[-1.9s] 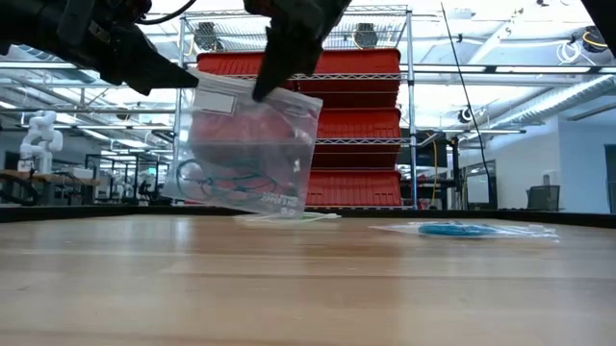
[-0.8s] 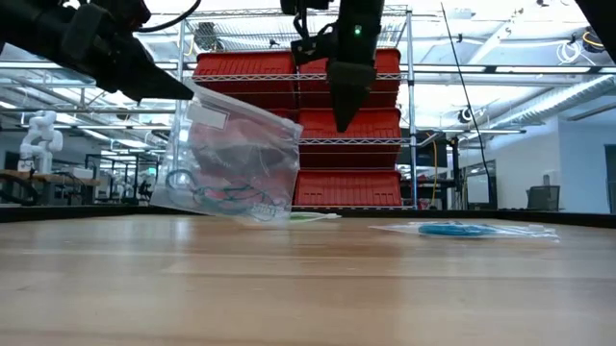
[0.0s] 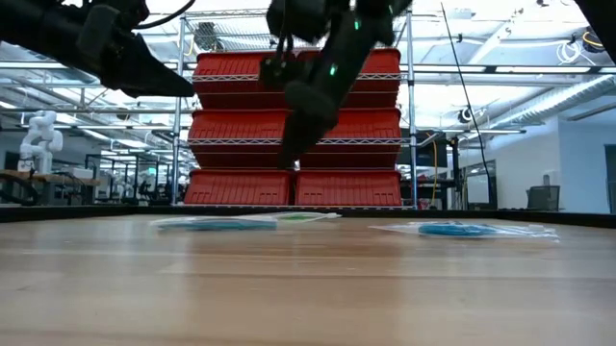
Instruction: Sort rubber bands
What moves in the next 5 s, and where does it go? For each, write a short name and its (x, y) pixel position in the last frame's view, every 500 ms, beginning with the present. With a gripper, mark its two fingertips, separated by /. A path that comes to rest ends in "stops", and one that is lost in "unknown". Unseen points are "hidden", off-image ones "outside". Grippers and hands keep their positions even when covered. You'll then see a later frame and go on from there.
clear zip bag of teal rubber bands: (214, 223) (216, 219) (234, 227) (245, 232) (245, 232) (245, 232) (245, 232) (246, 232) (261, 231) (306, 230) (310, 230)
robot's left gripper: (194, 93)/(193, 90) (192, 91)/(192, 91) (191, 93)/(191, 93) (187, 103)/(187, 102) stops
robot's right gripper: (280, 166)/(281, 166) (264, 235)/(264, 235) (295, 243)/(295, 243) (430, 196)/(430, 196) (446, 232)/(446, 232) (354, 140)/(354, 140) (307, 211)/(307, 211) (333, 217)/(333, 217) (317, 231)/(317, 231) (352, 203)/(352, 203) (446, 226)/(446, 226)

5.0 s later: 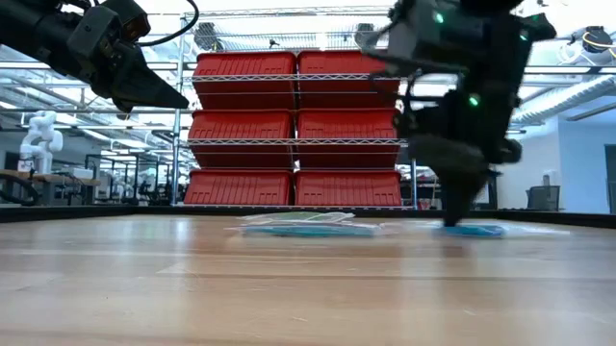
clear zip bag of blue rubber bands: (477, 229) (508, 231) stops
clear zip bag of green rubber bands: (296, 218) (296, 218) (296, 218) (296, 218) (296, 218) (297, 218) (297, 218) (295, 218) (287, 218) (277, 218) (274, 218)
robot's left gripper: (187, 105)/(187, 104) (193, 111)/(193, 111) (221, 149)/(221, 149) (225, 163)/(225, 163) (248, 204)/(248, 204) (240, 212)/(240, 212) (233, 231)/(233, 231) (262, 189)/(262, 189) (256, 189)/(256, 189) (255, 188)/(255, 188) (253, 185)/(253, 184)
robot's right gripper: (446, 226)/(446, 226) (434, 174)/(434, 174) (364, 191)/(364, 191) (343, 199)/(343, 199) (353, 159)/(353, 159) (356, 156)/(356, 156) (356, 156)/(356, 156) (345, 173)/(346, 174) (325, 222)/(342, 226) (317, 216)/(335, 223) (309, 212)/(327, 221)

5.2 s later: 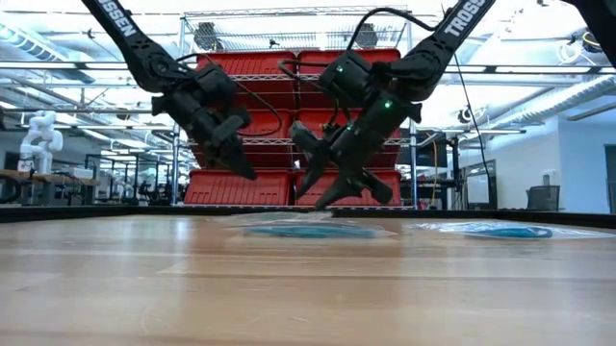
clear zip bag of green rubber bands: (272, 218) (275, 211) (285, 194) (296, 178) (301, 169) (305, 160) (308, 156) (308, 156) (308, 156) (293, 145) (263, 122)
robot's left gripper: (253, 176)/(253, 175) (251, 172)/(251, 172) (256, 166)/(256, 166) (265, 154)/(265, 154) (283, 120)/(280, 112) (290, 106)/(284, 97) (288, 103)/(288, 103) (289, 100)/(289, 100) (291, 96)/(291, 96) (291, 91)/(291, 91) (280, 65)/(280, 65)
robot's right gripper: (295, 197)/(312, 208) (286, 209)/(301, 219) (300, 207)/(300, 208) (306, 140)/(307, 140) (314, 106)/(314, 106) (313, 105)/(313, 105) (312, 104)/(312, 104) (295, 75)/(301, 82) (291, 86)/(296, 90) (294, 93)/(294, 94) (304, 108)/(304, 108)

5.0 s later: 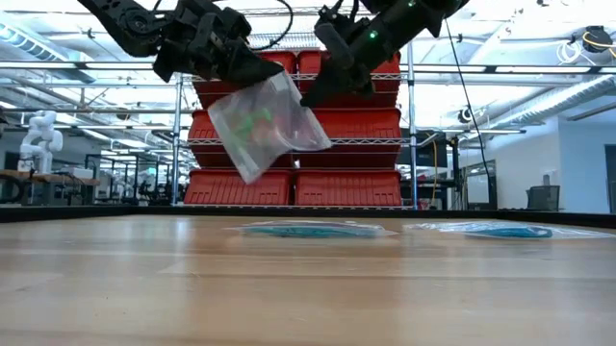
clear zip bag of green rubber bands: (264, 123) (260, 118) (243, 131) (216, 149) (185, 149) (164, 155) (121, 189) (111, 219) (111, 224) (112, 223) (135, 222)
robot's left gripper: (280, 67)/(280, 67) (270, 55)/(270, 55) (257, 77)/(257, 77) (213, 89)/(213, 89) (178, 31)/(178, 31) (153, 93)/(153, 93) (142, 145)/(142, 145) (149, 169)/(150, 166) (166, 169)/(163, 167) (176, 229)/(176, 229) (170, 215)/(170, 215)
robot's right gripper: (303, 106)/(303, 106) (317, 123)/(317, 123) (320, 108)/(325, 112) (332, 89)/(338, 95) (333, 90)/(339, 95) (336, 93)/(342, 99) stops

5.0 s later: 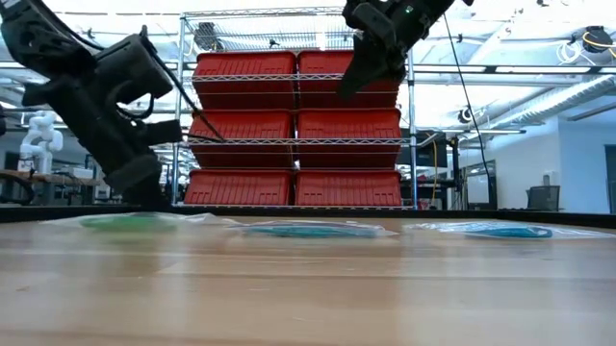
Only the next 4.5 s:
robot's left gripper: (170, 215)/(170, 215) (189, 163)/(189, 163) (227, 105)/(227, 105) (168, 73)/(168, 73) (169, 113)/(169, 113) (172, 149)/(172, 149) (170, 111)/(170, 111) stops
robot's right gripper: (337, 93)/(340, 96) (364, 83)/(365, 83) (414, 110)/(414, 110) (458, 84)/(458, 84) (458, 116)/(458, 116) (461, 150)/(461, 150) (464, 108)/(464, 108) stops

